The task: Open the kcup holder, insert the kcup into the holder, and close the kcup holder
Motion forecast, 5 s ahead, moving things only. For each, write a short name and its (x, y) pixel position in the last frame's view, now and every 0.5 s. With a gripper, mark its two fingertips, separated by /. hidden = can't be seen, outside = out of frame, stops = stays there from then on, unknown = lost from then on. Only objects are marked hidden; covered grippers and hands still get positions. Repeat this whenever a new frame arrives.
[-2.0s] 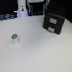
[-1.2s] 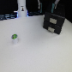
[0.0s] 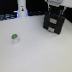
black k-cup holder drawer with silver handle: (54, 19) (54, 19) (54, 19) (54, 19) (54, 19) (54, 21) (53, 22) (53, 23) (53, 24) (53, 24) (53, 26)
robot gripper with teal fingertips: (49, 14)/(59, 17) (50, 20)/(59, 22) (49, 21)/(57, 25) (50, 22)/(57, 24) (49, 22)/(56, 25) (49, 25)/(56, 27) (48, 27)/(55, 30) (47, 29)/(55, 32) (47, 30)/(55, 32) (47, 31)/(55, 34) (46, 33)/(54, 36)

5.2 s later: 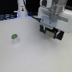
robot gripper with teal fingertips: (45, 34)/(54, 37) (44, 35)/(54, 40) (41, 34)/(52, 41) (37, 31)/(46, 40) (33, 29)/(39, 40) (27, 28)/(30, 40) (23, 29)/(24, 41) (19, 31)/(19, 42) (15, 32)/(14, 43) (14, 33)/(13, 44) (15, 33)/(14, 44)

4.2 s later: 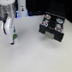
white k-cup with green lid: (15, 39) (15, 39) (15, 39) (15, 39) (15, 39) (15, 39) (15, 39) (15, 40) (17, 33) (24, 22) (31, 17)
robot gripper with teal fingertips: (14, 32)/(12, 44) (14, 33)/(13, 44) (15, 33)/(14, 44) (15, 33)/(14, 44) (15, 34)/(14, 45) (15, 35)/(14, 45) (15, 35)/(14, 45) (15, 37)/(15, 42) (17, 30)/(17, 35) (24, 18)/(25, 22) (29, 13)/(32, 16)

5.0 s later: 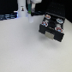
white k-cup with green lid: (31, 17) (36, 16) (41, 14) (46, 13) (47, 13) (48, 14) (53, 16) (53, 18) (53, 19) (53, 19) (53, 19)
robot gripper with teal fingertips: (29, 13)/(32, 16) (34, 11)/(38, 14) (39, 10)/(43, 12) (44, 8)/(49, 10) (45, 9)/(50, 10) (46, 9)/(52, 11) (50, 11)/(56, 12) (51, 13)/(57, 15) (50, 15)/(56, 17) (51, 15)/(56, 17) (51, 15)/(57, 16)

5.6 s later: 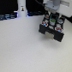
black k-cup holder drawer with silver handle: (52, 28) (52, 28) (52, 28) (52, 28) (52, 28) (52, 28) (52, 27) (53, 25) (53, 22) (54, 20) (54, 19)
robot gripper with teal fingertips: (50, 20)/(56, 21) (49, 20)/(59, 22) (49, 18)/(60, 21) (46, 23)/(57, 27) (42, 27)/(55, 32) (43, 33)/(55, 37) (45, 36)/(56, 38) (48, 34)/(58, 35) (51, 30)/(60, 30) (55, 27)/(62, 26) (54, 24)/(62, 23)

